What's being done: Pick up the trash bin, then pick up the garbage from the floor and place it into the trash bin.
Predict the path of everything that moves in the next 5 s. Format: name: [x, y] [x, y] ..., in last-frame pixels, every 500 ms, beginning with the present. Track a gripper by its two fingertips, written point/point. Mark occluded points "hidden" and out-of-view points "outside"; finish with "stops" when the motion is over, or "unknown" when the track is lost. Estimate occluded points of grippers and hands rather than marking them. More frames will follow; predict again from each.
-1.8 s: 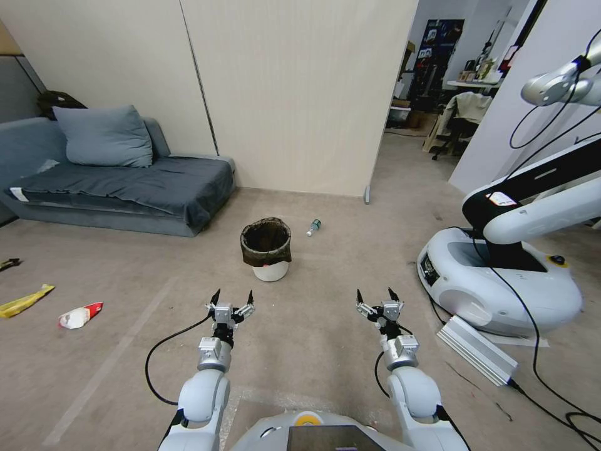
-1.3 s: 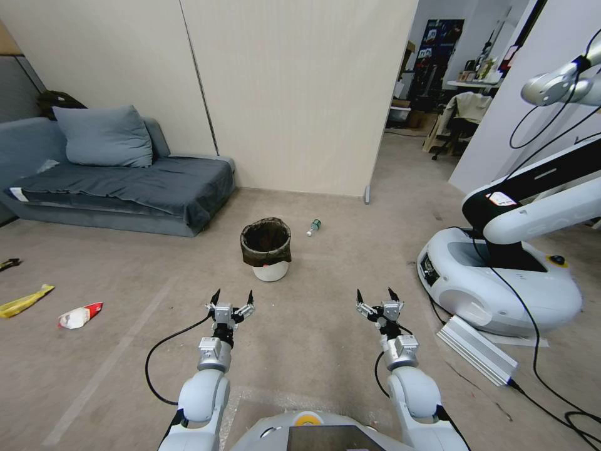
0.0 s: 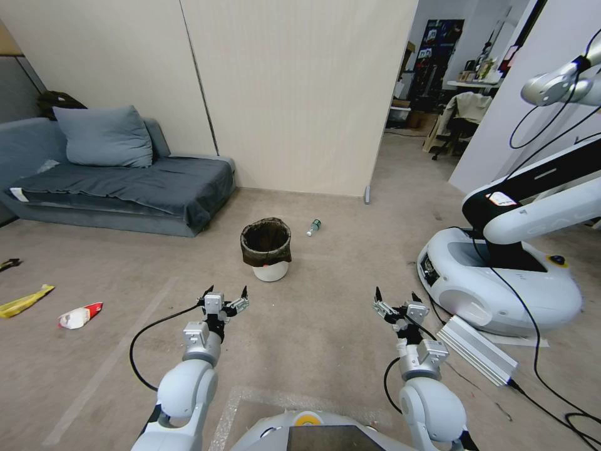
white trash bin with black liner: [266, 249] [266, 249] [266, 251] [264, 262] [262, 274] [260, 290] [257, 305] [255, 315] stops
clear plastic bottle with green label: [314, 227] [314, 227] [314, 228] [315, 236] [317, 243] [318, 253] [319, 263] [319, 269] stops
robot's left gripper: [214, 288]/[246, 288] [212, 289]/[245, 290] [213, 289]/[247, 291] [213, 290]/[247, 292] [211, 288]/[245, 290] [211, 287]/[245, 289] [211, 285]/[245, 286] [204, 281]/[235, 282] [201, 296]/[230, 295] [207, 304]/[235, 303] [216, 312]/[242, 309]
robot's right gripper: [411, 293]/[376, 288] [412, 290]/[378, 286] [410, 290]/[376, 286] [409, 291]/[375, 287] [409, 292]/[375, 288] [408, 292]/[374, 288] [409, 290]/[375, 287] [408, 293]/[374, 289] [402, 294]/[369, 291] stops

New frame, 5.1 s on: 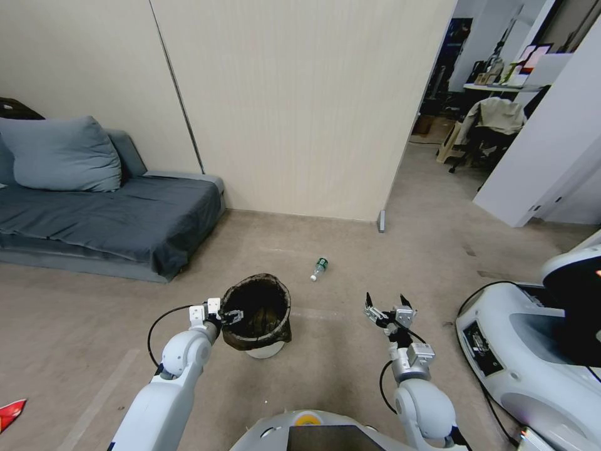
white trash bin with black liner: [255, 315] [255, 315] [257, 315] [258, 315] [259, 315] [256, 315] [267, 298] [273, 292] [269, 293] stops
robot's left gripper: [216, 312]/[242, 309] [217, 315]/[243, 312] [221, 316]/[241, 313] [228, 310]/[234, 309] [229, 308]/[231, 308] [229, 302]/[230, 301] [238, 278]/[240, 278] [241, 266]/[242, 266] [235, 267]/[236, 267] stops

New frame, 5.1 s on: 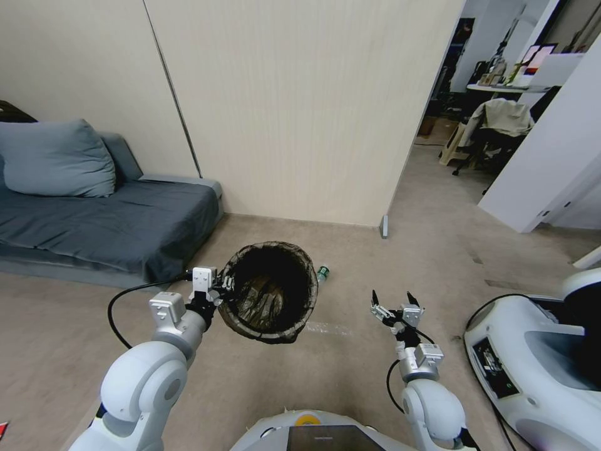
clear plastic bottle with green label: [320, 277] [322, 285] [322, 295] [323, 304] [324, 309] stops
robot's right gripper: [406, 293]/[373, 292] [408, 293]/[374, 291] [408, 293]/[374, 291] [408, 293]/[375, 291] [411, 291]/[377, 289] [411, 289]/[382, 282] [388, 288]/[364, 281] [364, 299]/[344, 288] [357, 312]/[338, 301] [348, 314]/[328, 304] [341, 314]/[321, 306]

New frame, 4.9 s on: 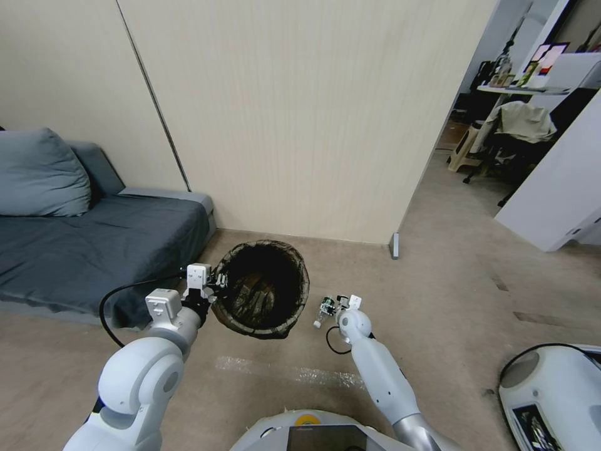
clear plastic bottle with green label: [324, 311] [324, 311] [324, 311] [324, 311] [327, 311] [339, 305] [352, 297] [361, 284] [350, 250] [319, 232] [282, 248]
robot's right gripper: [342, 314]/[322, 305] [339, 313]/[319, 305] [336, 307]/[316, 299] [337, 308]/[318, 301] [336, 310]/[323, 305] [331, 308]/[328, 307] [343, 299]/[339, 298] [378, 278]/[373, 276] [358, 237]/[353, 236] [317, 214]/[312, 215] [275, 239]/[270, 241]

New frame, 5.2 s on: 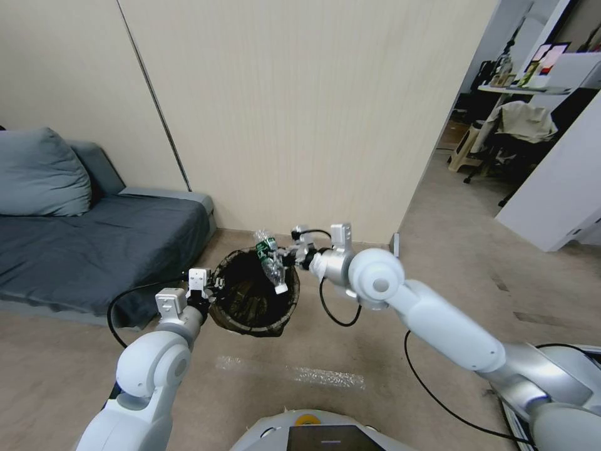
clear plastic bottle with green label: [270, 260] [268, 274] [264, 273] [263, 300] stops
robot's right gripper: [269, 252]/[264, 253] [266, 266]/[262, 267] [270, 262]/[254, 266] [277, 252]/[250, 258] [302, 201]/[271, 204] [415, 202]/[380, 201] [458, 261]/[417, 257] [448, 275]/[409, 270] [445, 275]/[407, 271] [443, 276]/[406, 271] [441, 278]/[404, 273]

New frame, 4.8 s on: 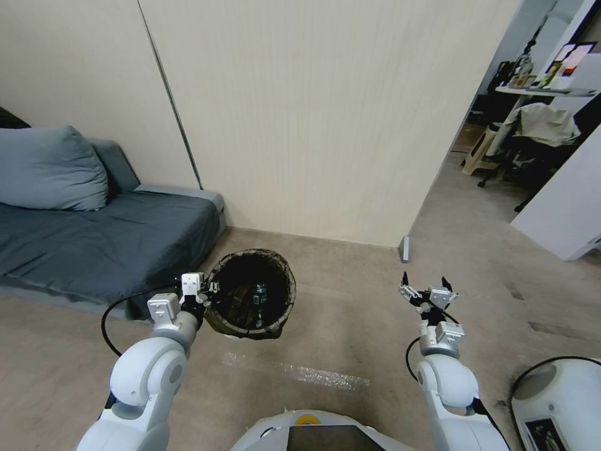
robot's right gripper: [441, 278]/[404, 273] [440, 278]/[404, 273] [438, 279]/[401, 274] [436, 280]/[400, 275] [436, 279]/[400, 275] [436, 279]/[400, 275] [434, 280]/[398, 276] stops

